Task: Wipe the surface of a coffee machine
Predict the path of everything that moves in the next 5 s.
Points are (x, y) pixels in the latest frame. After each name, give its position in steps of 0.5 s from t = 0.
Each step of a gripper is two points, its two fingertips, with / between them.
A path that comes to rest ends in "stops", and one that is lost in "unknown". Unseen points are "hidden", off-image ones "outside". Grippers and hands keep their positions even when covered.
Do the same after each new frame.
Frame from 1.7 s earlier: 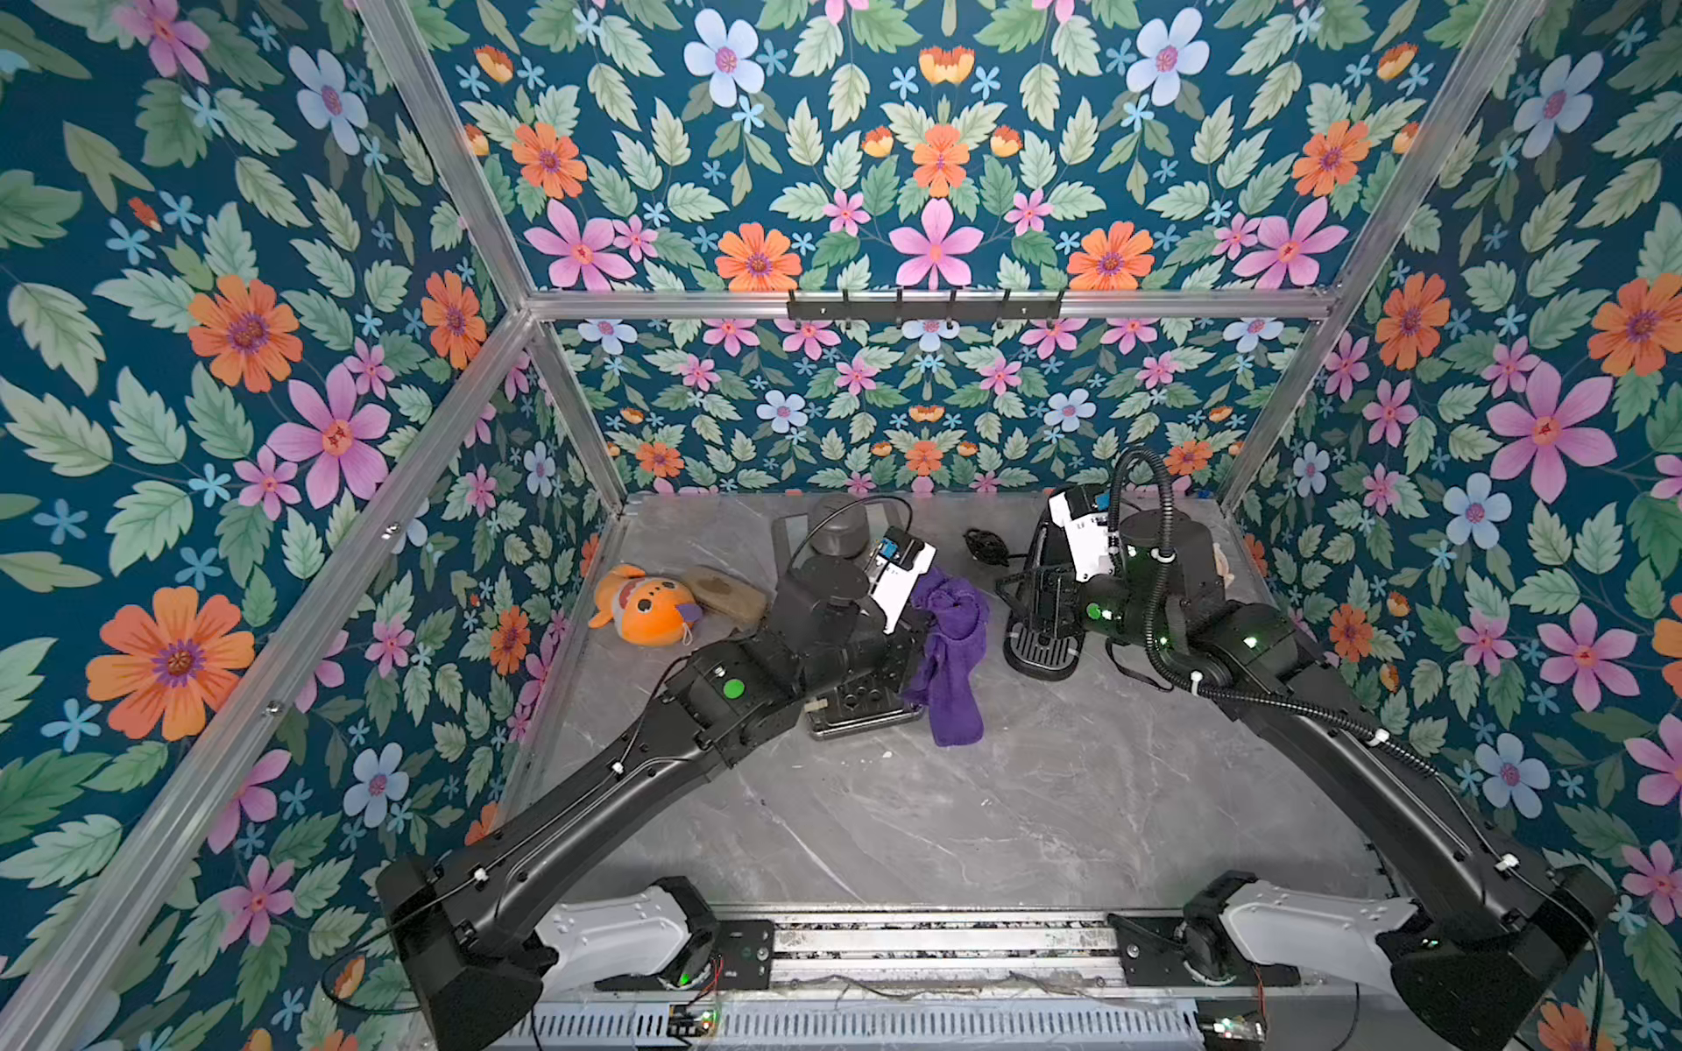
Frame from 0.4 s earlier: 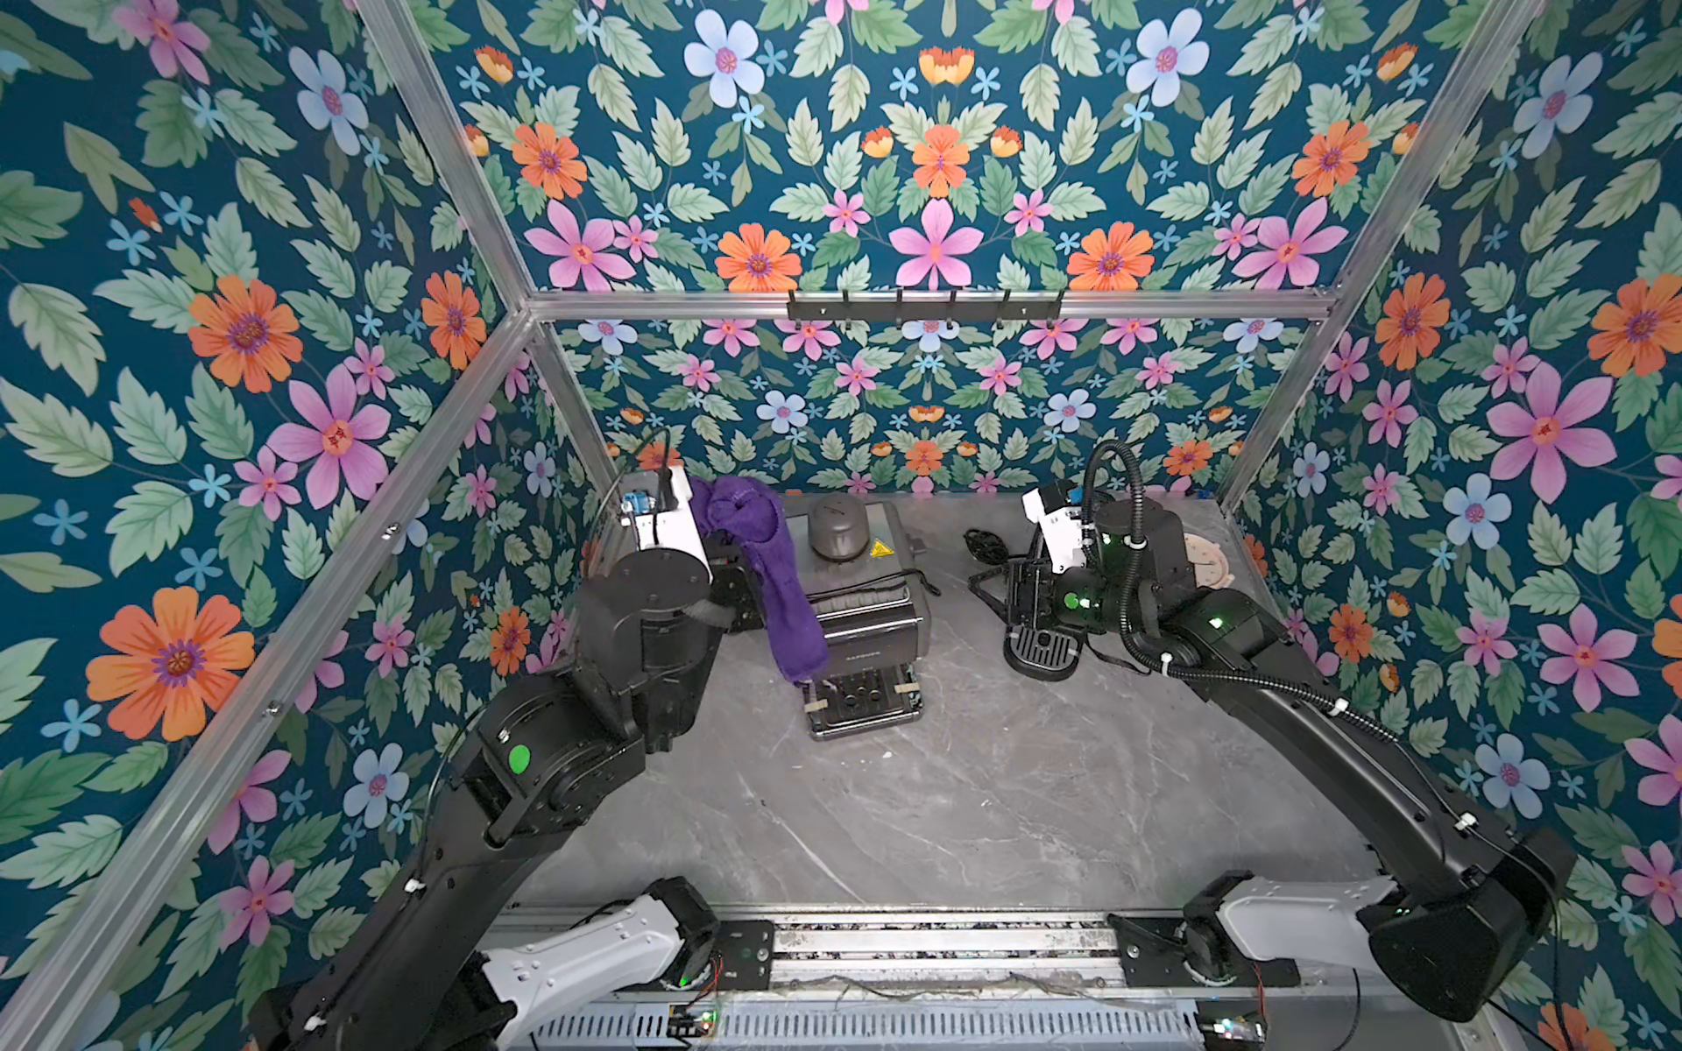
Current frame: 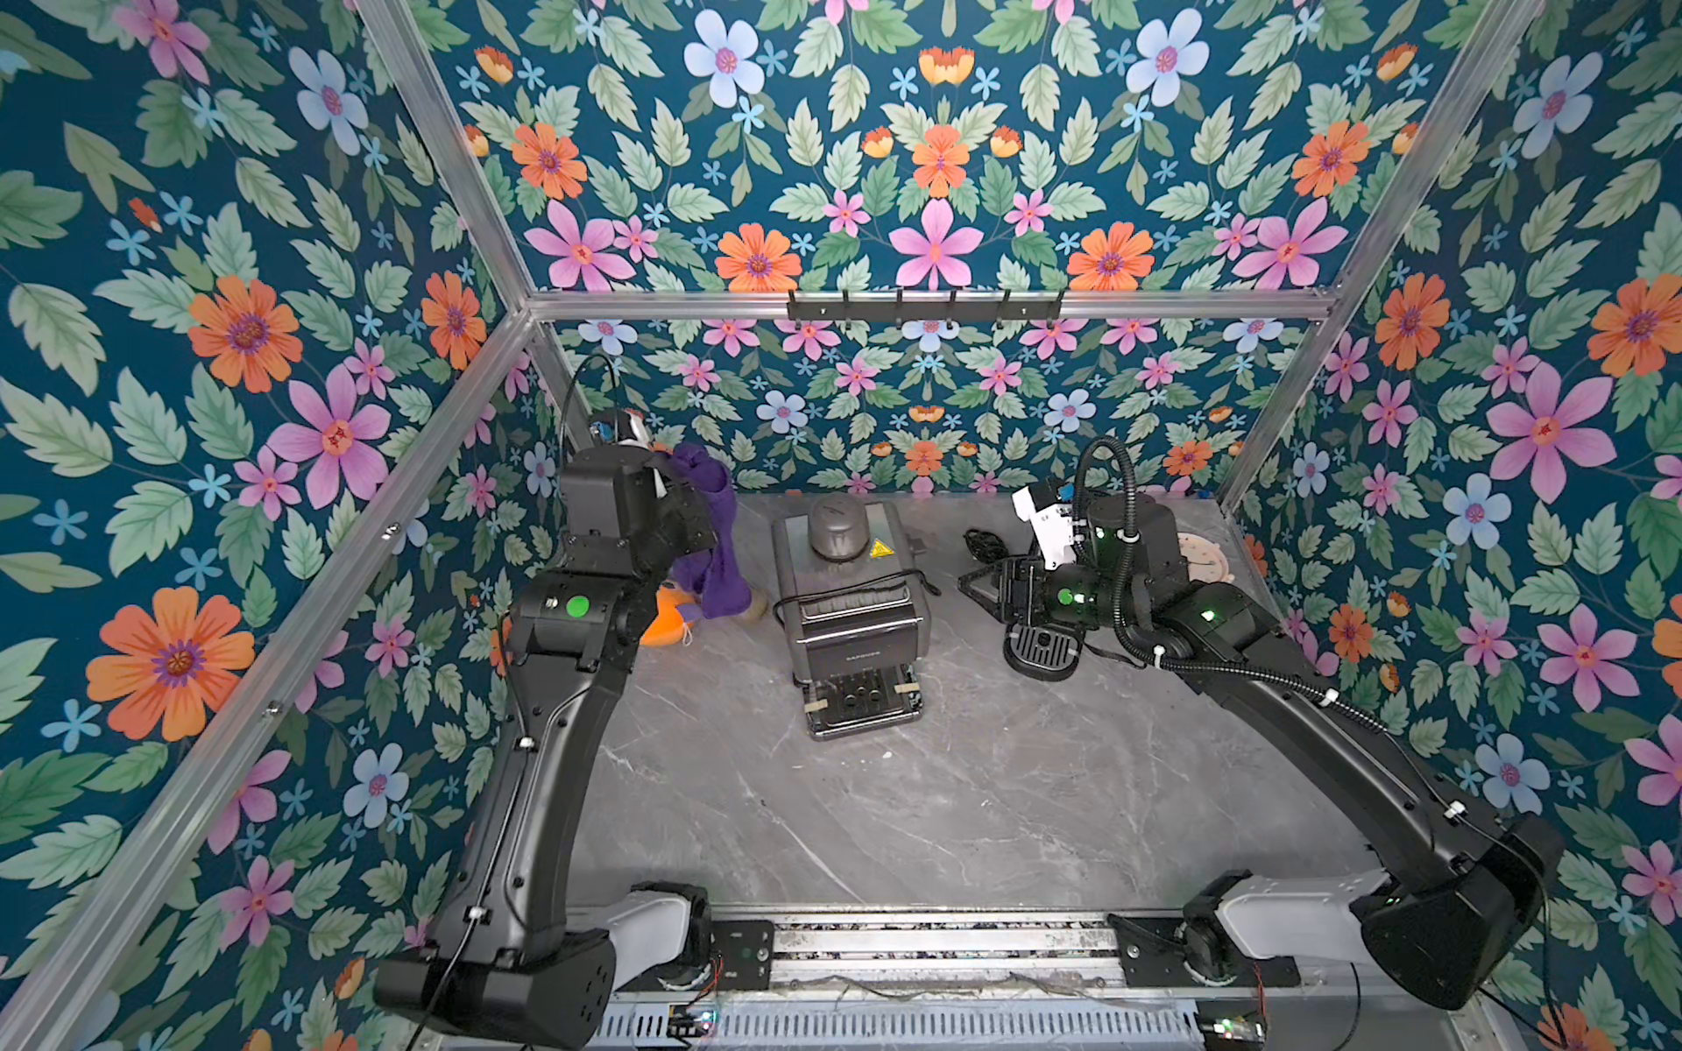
purple cloth: (704, 525) (742, 593) (746, 589) (765, 652) (758, 642) (748, 642) (741, 651) (757, 641) (763, 634) (764, 651) (752, 619)
robot's left gripper: (682, 496)/(685, 494) (759, 586)/(761, 586) (737, 564)/(739, 563) (762, 625)/(764, 624) (748, 569)/(750, 568) (743, 619)/(745, 619) (744, 656)/(746, 655) (756, 617)/(758, 616) (746, 595)/(748, 594) (752, 627)/(755, 626) (735, 603)/(738, 602)
robot's right gripper: (961, 578)/(990, 572) (931, 606)/(959, 600) stops

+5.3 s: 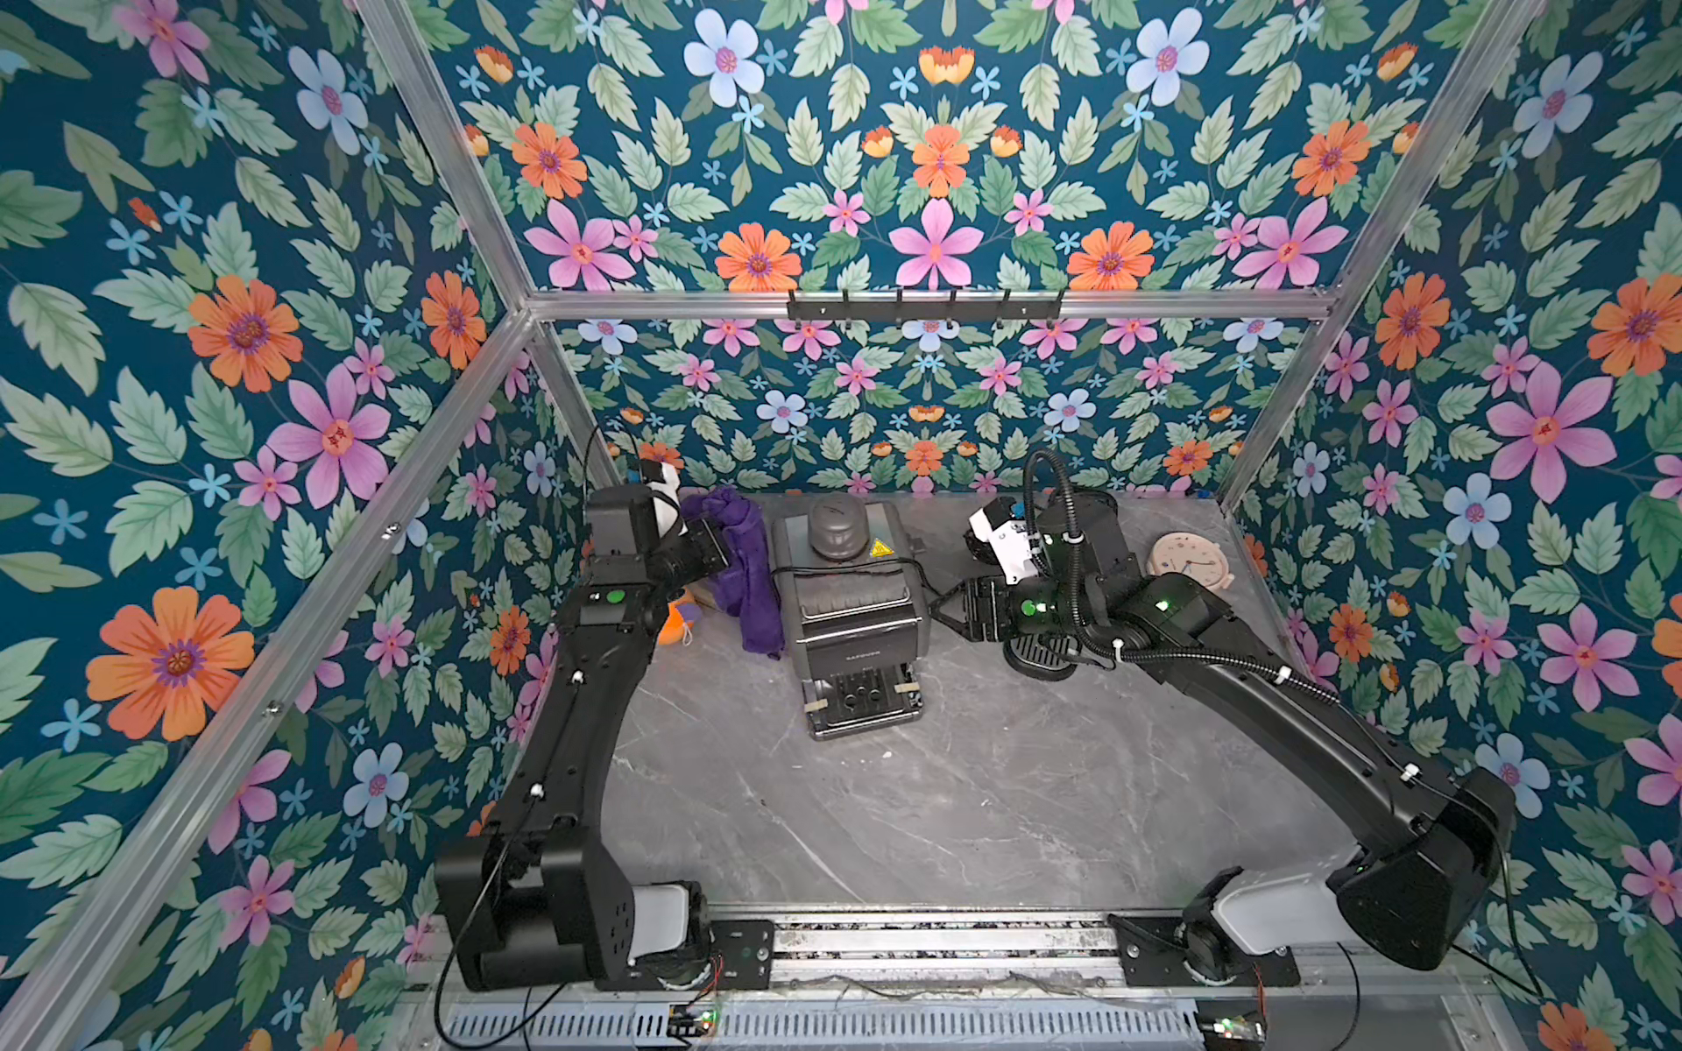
purple cloth: (736, 560) (756, 600) (748, 561) (806, 493) (854, 502) (854, 502) (863, 505) (889, 514) (912, 522) stops
robot's left gripper: (725, 529)/(727, 528) (762, 593)/(764, 592) (739, 532)/(741, 531) (799, 471)/(802, 471) (844, 484)/(845, 485) (850, 508)/(851, 509) (864, 516)/(865, 517) (834, 525)/(846, 532) (779, 538)/(799, 533) (778, 566)/(796, 558) (780, 563)/(795, 557)
robot's right gripper: (931, 605)/(960, 598) (938, 618)/(968, 612) (934, 613)/(964, 607) (934, 572)/(960, 547) (886, 556)/(893, 524) (867, 506)/(869, 488) (863, 500)/(869, 493) (932, 456)/(934, 456) (915, 508)/(918, 510) stops

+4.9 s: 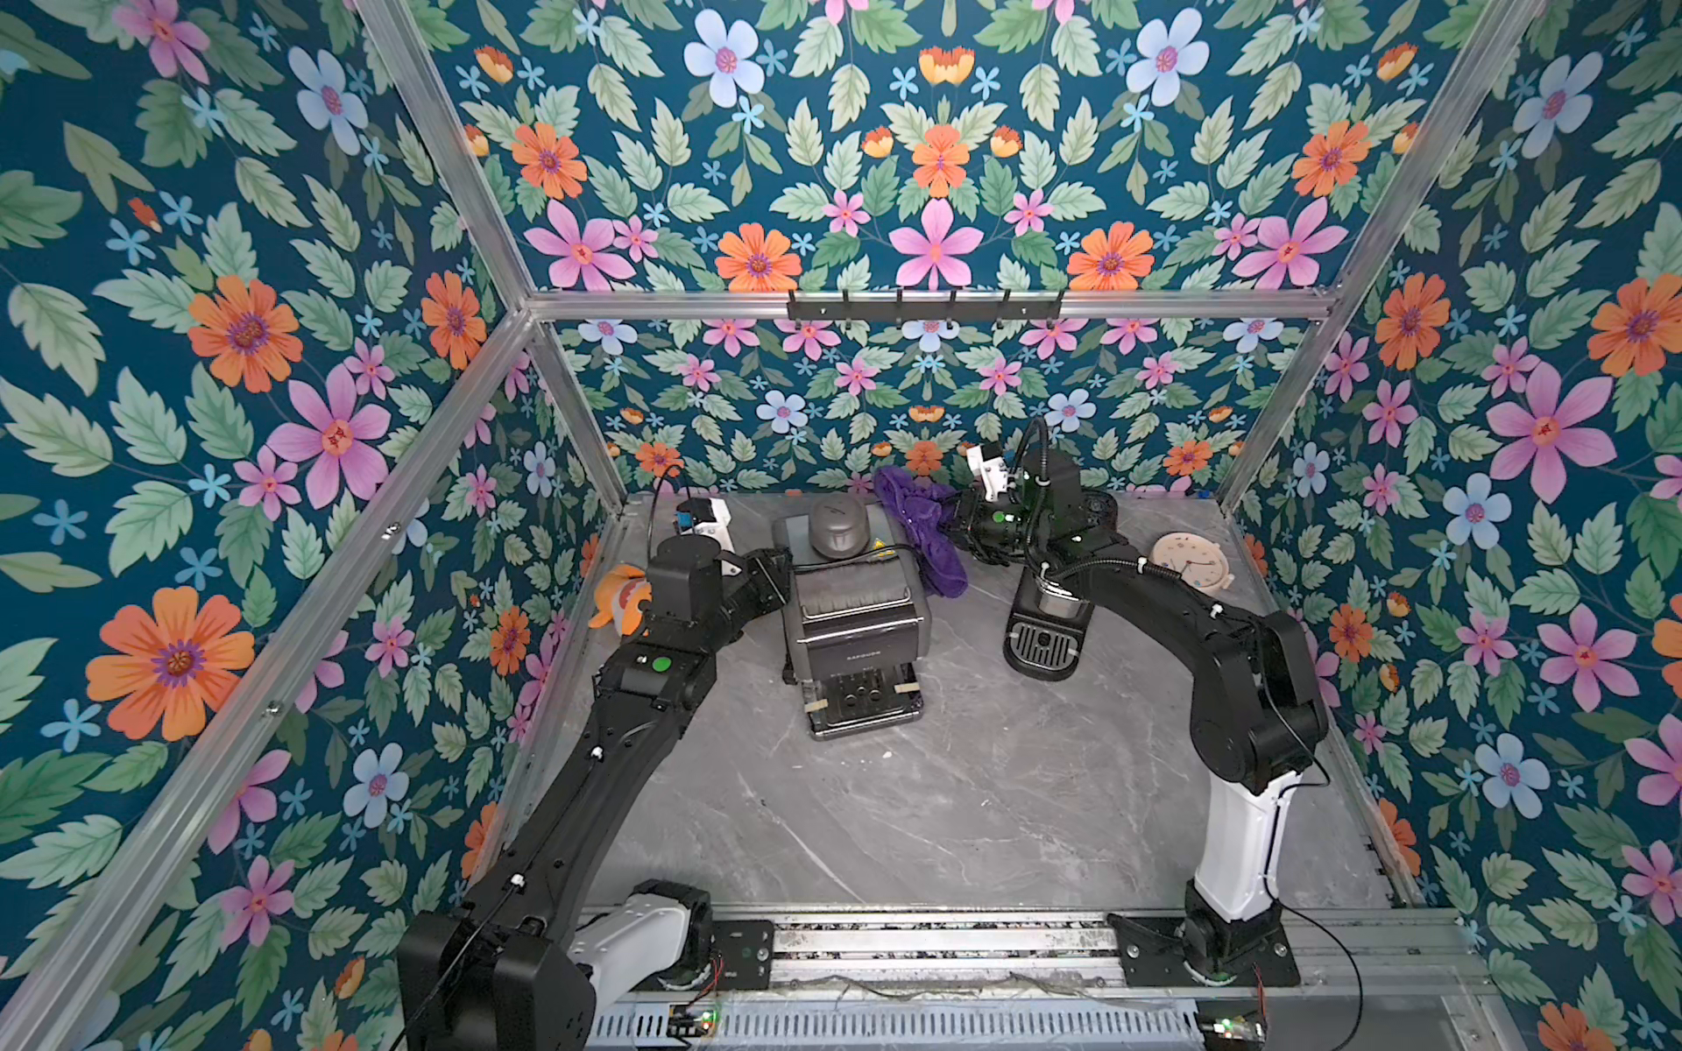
purple cloth: (917, 525) (920, 533) (936, 571) (940, 580) (950, 591) (962, 610) (952, 615) (943, 625) (948, 614) (950, 603) (940, 596)
robot's left gripper: (780, 564)/(795, 558) (779, 565)/(792, 558) (780, 563)/(791, 557) (772, 562)/(783, 556) (768, 559)/(778, 553) (767, 590)/(777, 584) (771, 592)/(782, 585) (771, 593)/(782, 586) (766, 588)/(777, 580) (746, 558)/(762, 549) (757, 577)/(771, 566)
robot's right gripper: (917, 511)/(919, 514) (922, 514)/(925, 517) (916, 560)/(919, 563) (921, 539)/(926, 540) (941, 573)/(947, 573) (967, 590)/(974, 590) (937, 583)/(942, 583) (922, 599)/(926, 599) (923, 595)/(928, 596) (930, 576)/(934, 577) (934, 620)/(939, 620)

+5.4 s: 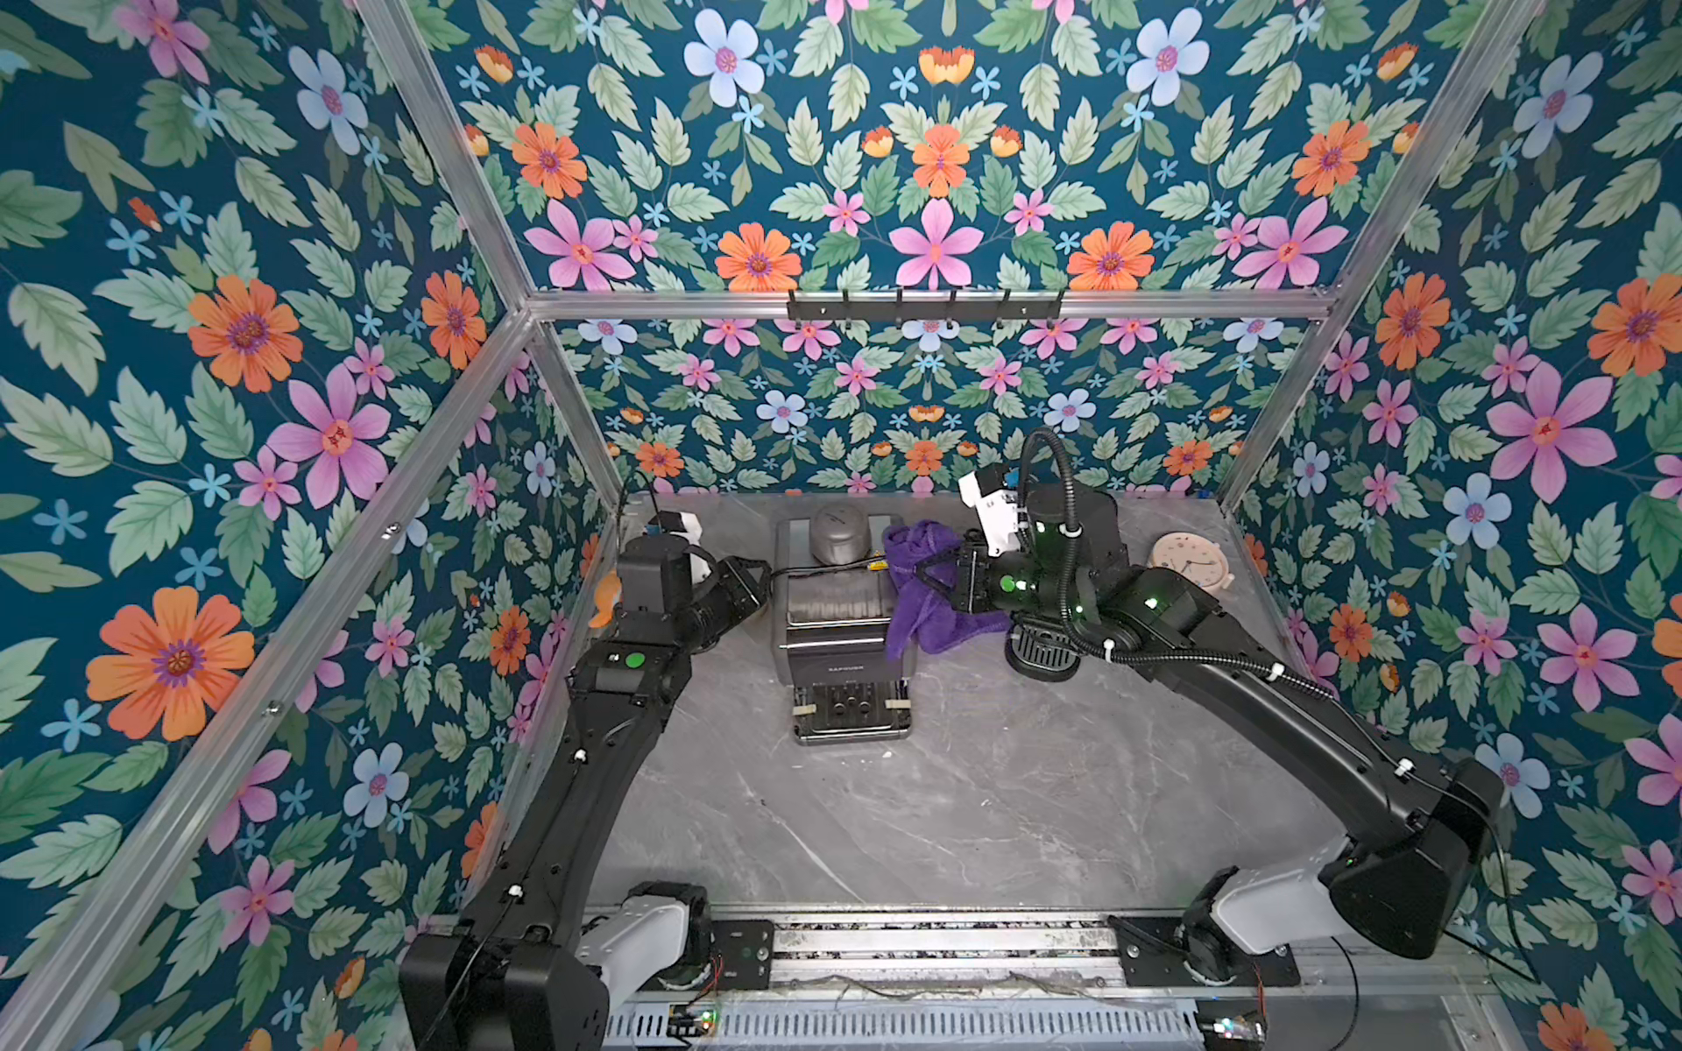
purple cloth: (933, 591) (917, 652) (899, 560) (904, 583) (916, 581) (964, 649) (951, 617) (943, 667) (949, 631) (964, 620) (870, 623)
robot's right gripper: (918, 564)/(923, 564) (897, 629)/(902, 627) (901, 535)/(906, 534) (904, 588)/(909, 587) (917, 563)/(921, 563) (964, 618)/(969, 620) (945, 592)/(949, 593) (934, 640)/(938, 642) (939, 603)/(944, 603) (971, 595)/(976, 595) (887, 596)/(893, 592)

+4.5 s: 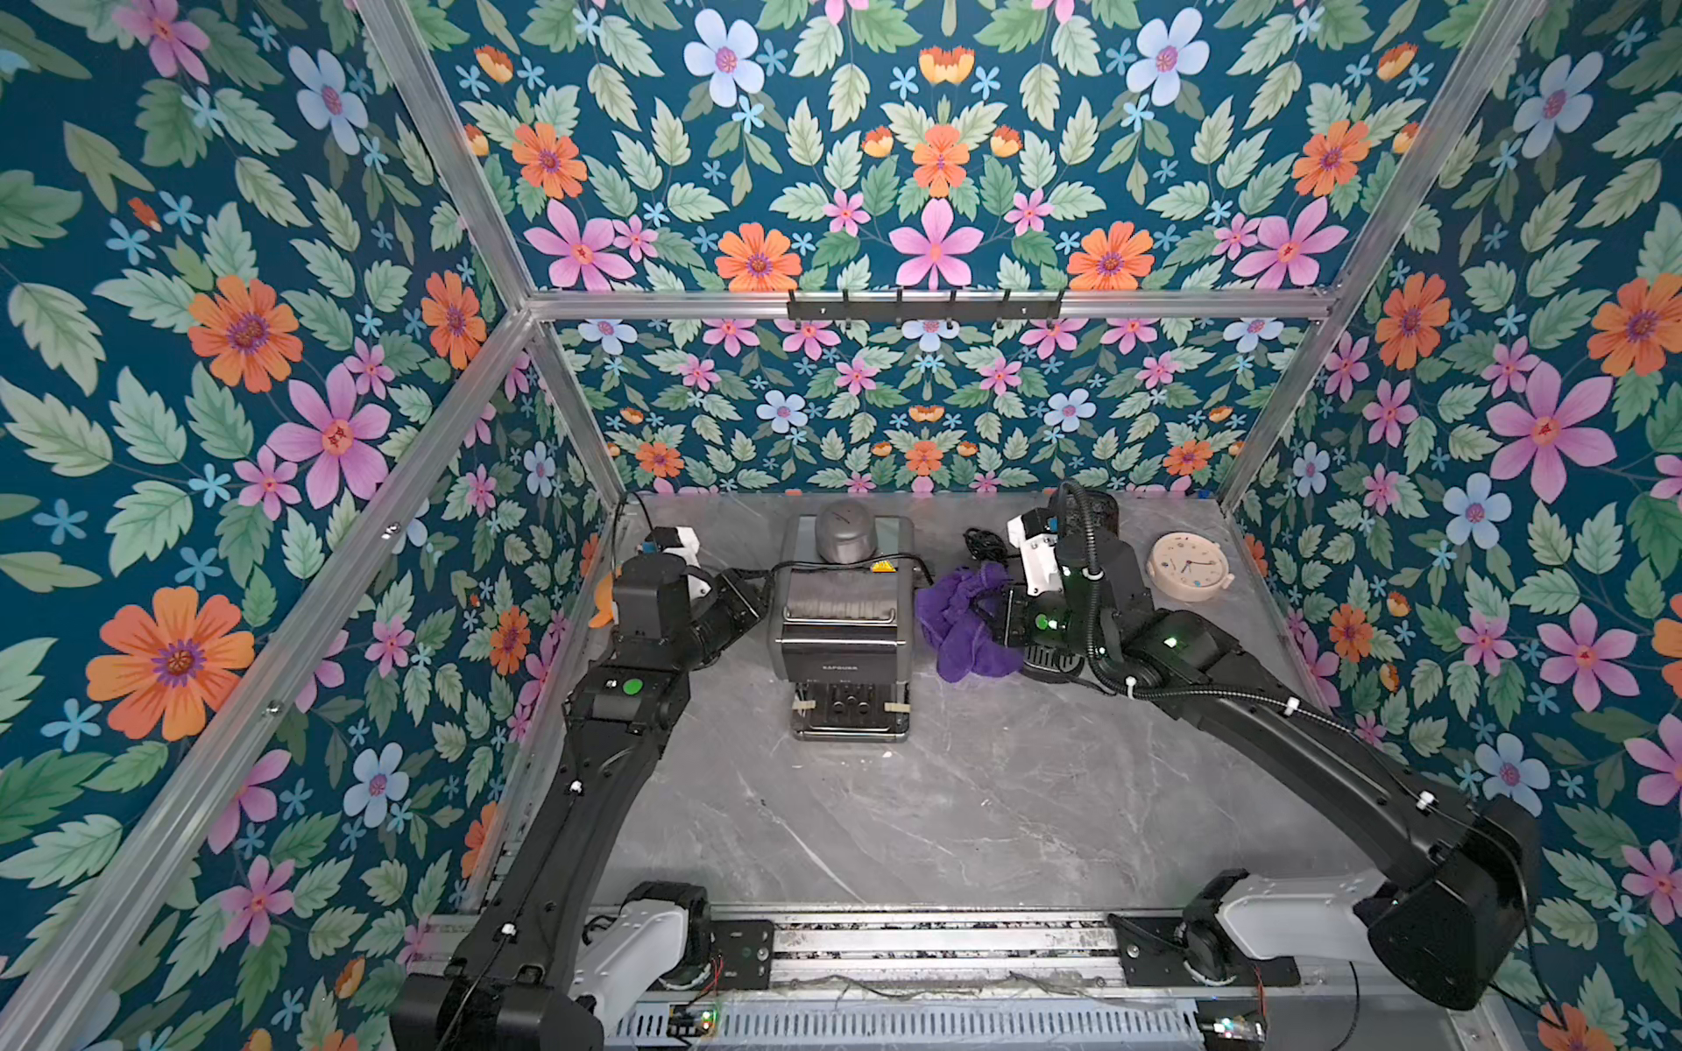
purple cloth: (964, 620) (870, 623) (853, 676) (926, 695) (935, 695) (927, 689) (919, 684) (905, 697) (878, 720) (881, 718) (898, 707)
robot's left gripper: (759, 587)/(772, 575) (748, 595)/(764, 584) (740, 606)/(757, 595) (754, 610)/(770, 598) (762, 606)/(777, 593) (762, 607)/(776, 594) (764, 614)/(778, 601) (765, 619)/(777, 606) (772, 630)/(783, 617) stops
robot's right gripper: (970, 595)/(976, 595) (887, 596)/(893, 592) (868, 679)/(873, 674) (953, 679)/(959, 678) (936, 648)/(940, 649) (921, 648)/(925, 649) (913, 649)/(917, 651) (914, 661)/(917, 663) (889, 668)/(891, 670) (871, 680)/(872, 683) (905, 678)/(906, 681)

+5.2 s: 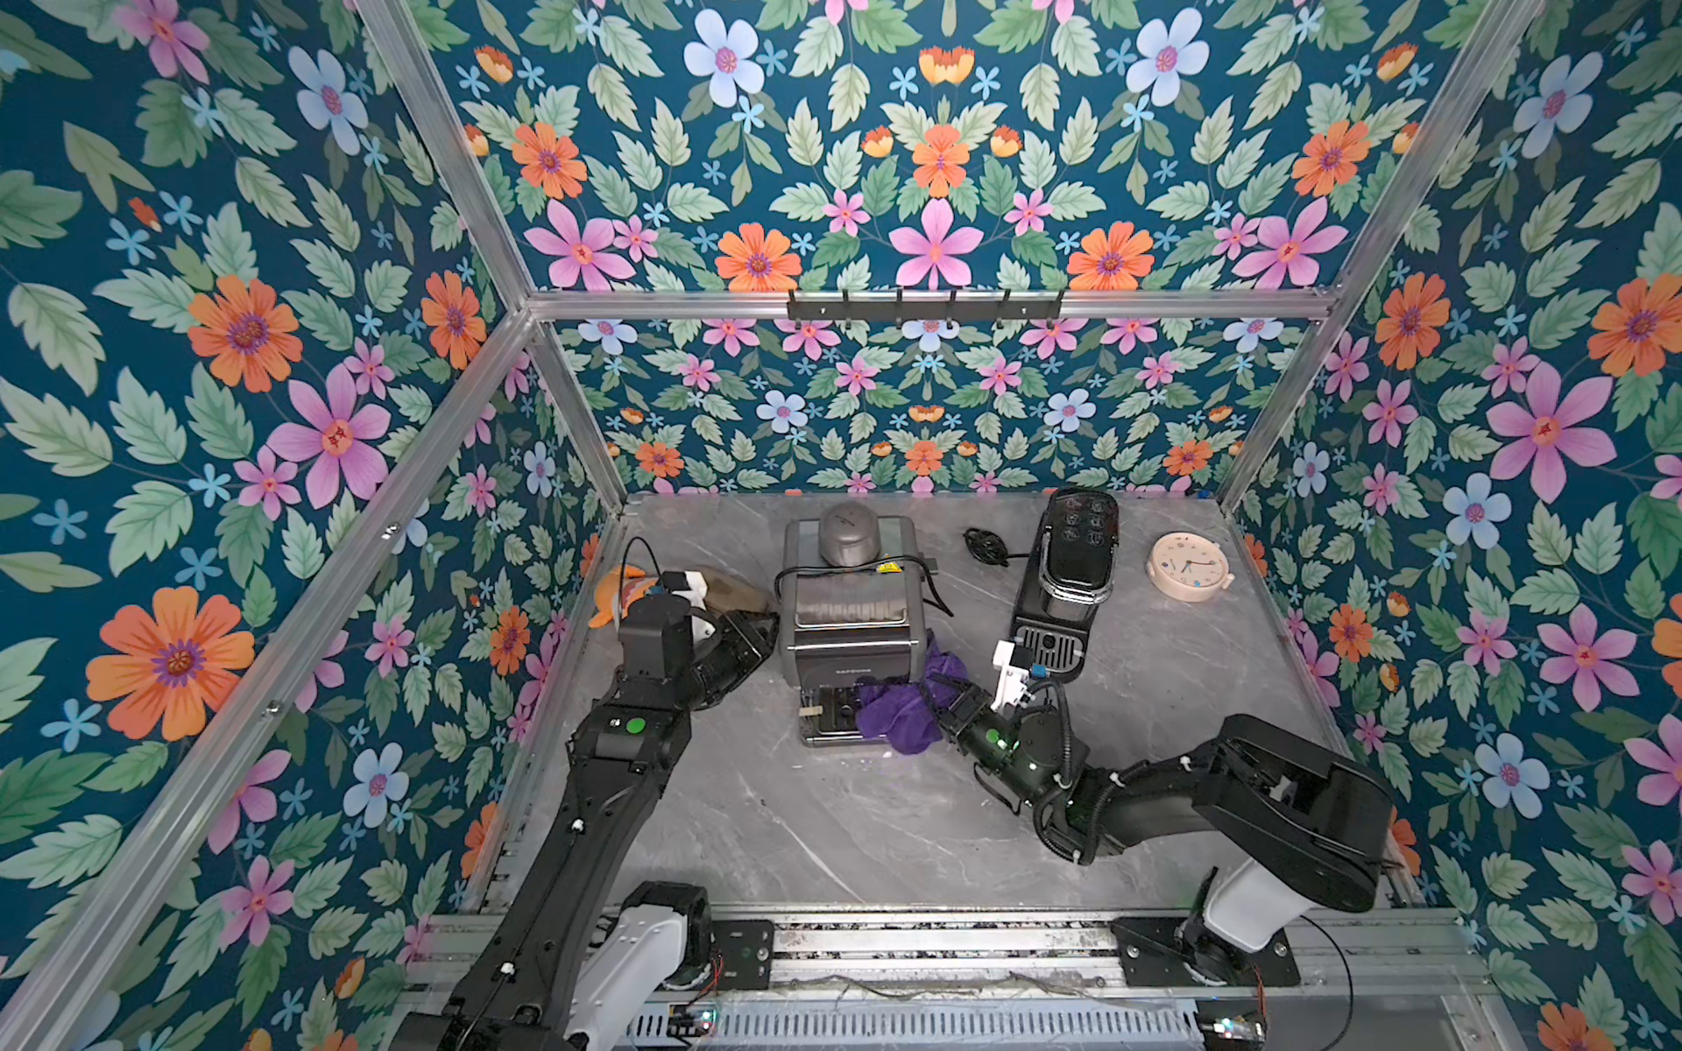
purple cloth: (907, 702) (884, 707) (862, 719) (904, 710) (1001, 688) (994, 689) (959, 715) (914, 729) (858, 734) (802, 739) (804, 746)
robot's left gripper: (772, 630)/(783, 618) (773, 634)/(783, 623) (777, 643)/(787, 632) (763, 629)/(778, 617) (767, 585)/(787, 582) (897, 614)/(909, 647) (971, 694)/(960, 748) (864, 634)/(867, 638) (666, 735)/(670, 731) (766, 736)/(770, 733) (806, 730)/(808, 727)
robot's right gripper: (919, 671)/(920, 673) (892, 666)/(894, 668) (875, 673)/(876, 675) (907, 700)/(909, 702) (994, 675)/(996, 677) (1017, 671)/(1019, 664) (976, 724)/(973, 712) (954, 684)/(970, 614) (874, 607)/(910, 577) (876, 608)/(876, 608) (863, 598)/(863, 598)

